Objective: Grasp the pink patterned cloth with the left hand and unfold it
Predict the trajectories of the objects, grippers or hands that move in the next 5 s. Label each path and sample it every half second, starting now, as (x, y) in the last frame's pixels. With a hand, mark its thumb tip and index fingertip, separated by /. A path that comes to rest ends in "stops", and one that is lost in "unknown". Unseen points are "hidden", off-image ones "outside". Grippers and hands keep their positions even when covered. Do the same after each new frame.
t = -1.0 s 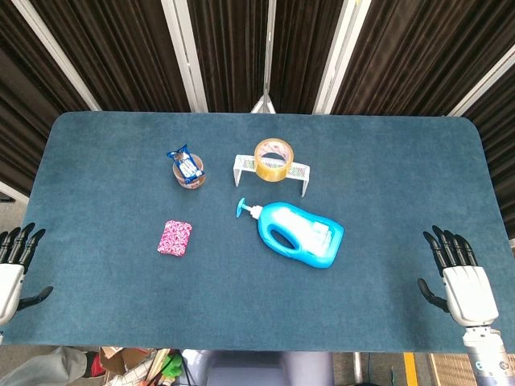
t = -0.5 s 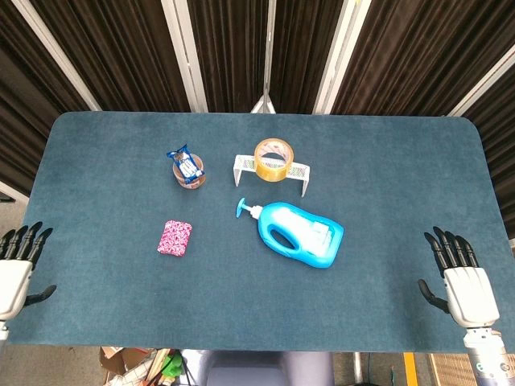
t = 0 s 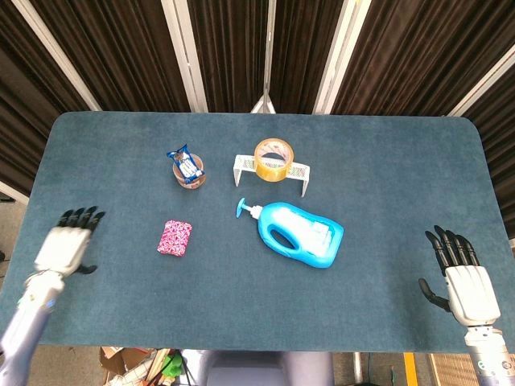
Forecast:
pink patterned piece: (175, 238) (175, 238) (175, 238) (178, 236) (180, 248) (192, 261) (192, 263) (192, 265) (180, 265) (150, 269) (144, 272)
pink patterned piece: (175, 238) (175, 238) (175, 238) (178, 237) (180, 249) (192, 262) stops
left robot hand: (96, 267)/(105, 212) (140, 258)/(154, 209) (167, 257)/(182, 214) (169, 256)/(184, 216) (168, 269)/(188, 228) (180, 280)/(201, 242) (179, 281)/(200, 240) (180, 283)/(200, 244) (168, 284)/(187, 243) (140, 289)/(157, 248) (134, 292)/(152, 252)

